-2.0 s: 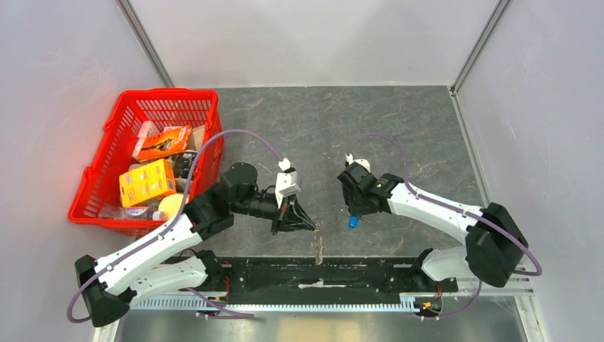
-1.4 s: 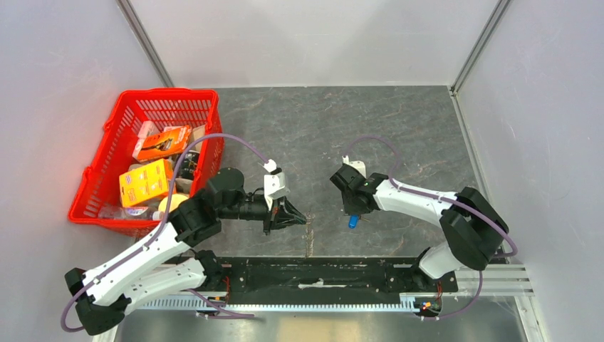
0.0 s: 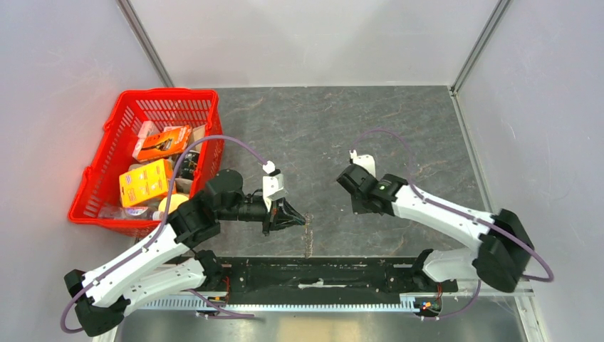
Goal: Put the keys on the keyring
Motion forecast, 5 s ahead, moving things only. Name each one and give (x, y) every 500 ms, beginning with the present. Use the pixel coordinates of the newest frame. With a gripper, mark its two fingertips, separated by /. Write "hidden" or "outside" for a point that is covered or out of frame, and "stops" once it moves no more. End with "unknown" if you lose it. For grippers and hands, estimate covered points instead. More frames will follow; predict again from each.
metal keyring with coiled chain: (309, 236) (309, 244) (311, 252) (312, 259) (312, 260) (312, 260) (311, 262) (310, 262) (311, 257) (311, 252) (313, 249)
blue-headed key: hidden hidden hidden (341, 230) (336, 236) (331, 243) (326, 248) stops
robot's left gripper: (306, 221)/(306, 221) (309, 228)/(309, 228) (312, 239)/(312, 239) (312, 247)/(312, 247) (313, 247)/(313, 247) (315, 246)/(315, 246) (314, 246)/(314, 246) (314, 246)/(314, 246) (316, 242)/(316, 242) (319, 235)/(319, 235) (319, 231)/(319, 231)
robot's right gripper: (361, 205)/(361, 205) (355, 208)/(355, 208) (354, 219)/(354, 219) (342, 222)/(342, 222) (335, 228)/(335, 228) (324, 238)/(324, 238) (319, 241)/(319, 241) (320, 243)/(320, 243) stops

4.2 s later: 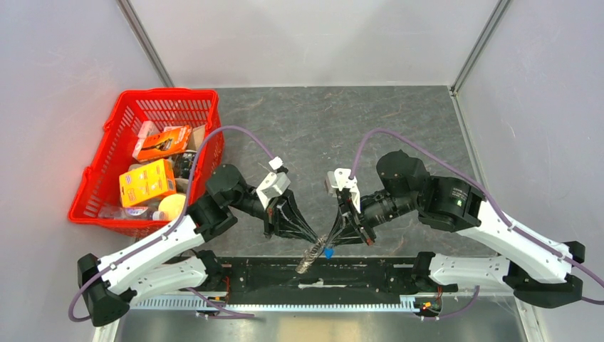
blue-headed key: (327, 251) (330, 253) (328, 243) (320, 240) (319, 238) (321, 237) (319, 240) (319, 241) (316, 242) (323, 243) (326, 246)
robot's left gripper: (317, 238)/(317, 238) (319, 234)/(319, 234) (319, 228)/(319, 228) (315, 224)/(315, 224) (314, 225)/(314, 225) (314, 224)/(314, 224) (314, 224)/(314, 224) (314, 224)/(314, 224) (313, 225)/(313, 225) (313, 229)/(313, 229) (311, 239)/(311, 240)
robot's right gripper: (325, 245)/(325, 245) (323, 245)/(323, 245) (326, 246)/(325, 237) (328, 236)/(330, 220) (320, 226)/(323, 216) (318, 227)/(319, 219) (318, 231)/(319, 225) (318, 231)/(318, 229) (315, 232)/(315, 232) stops

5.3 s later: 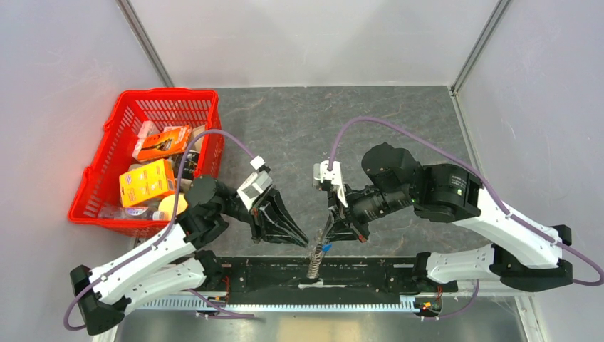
metal keyring with coiled chain: (316, 257) (314, 258) (311, 259) (307, 259) (307, 258) (306, 249) (303, 239) (299, 233) (298, 229) stops
blue-headed key: (327, 248) (325, 248) (322, 247) (319, 247) (317, 249) (315, 240) (310, 227) (305, 220) (304, 219) (303, 217) hidden
robot's left gripper: (308, 241)/(307, 242) (312, 237)/(311, 239) (313, 236)/(312, 239) (312, 238)/(312, 238) (312, 238)/(312, 238) (307, 227)/(307, 227) (304, 214)/(304, 214) (299, 209)/(299, 209) (297, 206)/(297, 206) stops
robot's right gripper: (321, 240)/(321, 240) (318, 242)/(318, 242) (315, 240)/(315, 240) (312, 240)/(312, 240) (313, 240)/(313, 240) (324, 238)/(323, 221) (311, 228)/(312, 215) (304, 218)/(306, 207) (301, 214)/(302, 207) (299, 210)/(300, 205) (296, 205)/(296, 205)

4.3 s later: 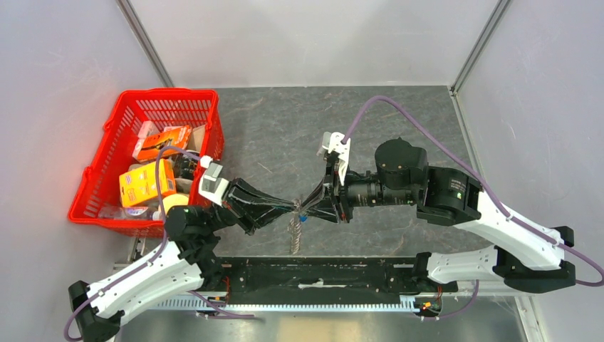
metal keyring with coiled chain: (296, 228) (296, 227) (297, 228) (303, 237) (308, 245) (311, 251) (308, 248) (308, 241) (308, 230) (306, 223) (304, 224)
blue-headed key: (303, 217) hidden hidden hidden hidden hidden hidden (313, 229) (312, 219) (310, 209) (306, 207)
robot's left gripper: (295, 204)/(295, 204) (295, 204)/(295, 204) (294, 205)/(294, 205) (308, 216)/(306, 221) (313, 227)/(312, 230) (313, 230)/(313, 230) (311, 226)/(311, 226) (307, 218)/(307, 218) (305, 209)/(305, 209) (299, 200)/(299, 200) (299, 199)/(299, 199)
robot's right gripper: (300, 211)/(301, 205) (296, 207)/(296, 204) (295, 208)/(295, 208) (305, 222)/(305, 222) (311, 229)/(311, 229) (312, 231)/(312, 230) (312, 225)/(313, 210) (320, 226)/(321, 211) (315, 221)/(316, 208) (320, 211)/(321, 197) (316, 213)/(316, 192)

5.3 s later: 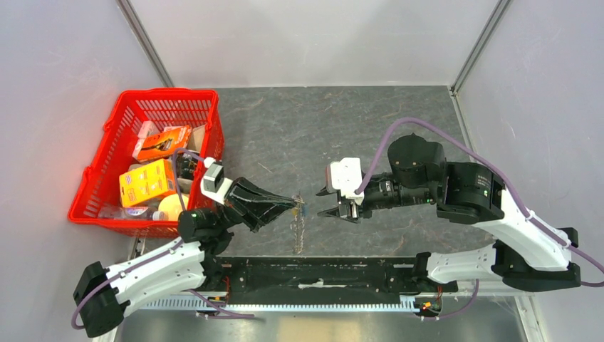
metal keyring with coiled chain: (299, 225) (296, 224) (297, 224) (296, 225) (295, 225) (289, 224) (284, 221) (287, 217) (291, 216) (288, 217) (283, 218)
blue-headed key: (303, 210) (302, 210) (302, 211) (303, 214) (302, 214) (298, 220) (294, 219) (293, 212) (292, 204) stops
robot's left gripper: (294, 201)/(294, 201) (292, 202)/(292, 202) (292, 202)/(292, 202) (293, 202)/(293, 202) (292, 202)/(292, 202) (291, 200)/(291, 200) (289, 198)/(289, 198) (284, 193)/(284, 193) (283, 191)/(283, 191) (282, 192)/(282, 192) (277, 193)/(277, 193)
robot's right gripper: (317, 213)/(316, 195) (307, 207)/(306, 195) (305, 205)/(304, 198) (303, 212)/(302, 205) (301, 207)/(301, 207) (298, 214)/(298, 214) (291, 217)/(291, 217) (305, 219)/(304, 211) (303, 204)/(305, 193) (293, 186)/(299, 175) (290, 174)/(296, 167)

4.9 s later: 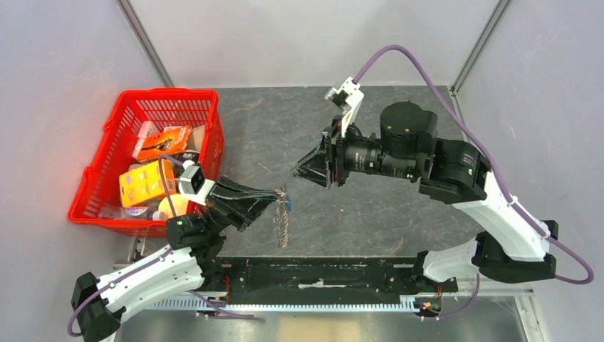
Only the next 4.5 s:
metal keyring with coiled chain: (282, 218) (286, 217) (283, 218) (282, 217) (290, 223) (297, 229) (304, 239) (311, 249) (310, 254) (307, 253)
blue-headed key: (288, 204) (289, 203) (289, 205) (290, 206) (297, 212) (304, 218) (310, 226) (316, 235) (315, 238) (312, 240)
robot's left gripper: (277, 193)/(277, 193) (279, 192)/(279, 192) (280, 192)/(280, 192) (280, 190)/(280, 190) (287, 193)/(286, 194) (291, 209)/(289, 215) (303, 216)/(298, 229) (304, 221)/(299, 233) (310, 223)/(306, 232) (308, 228)/(307, 231)
robot's right gripper: (292, 170)/(298, 163) (286, 195)/(290, 188) (285, 197)/(287, 194) (285, 197)/(285, 197) (291, 200)/(291, 200) (302, 208)/(302, 208) (314, 221)/(314, 221) (320, 232)/(320, 232) (310, 236)/(310, 236) (310, 234)/(310, 234)

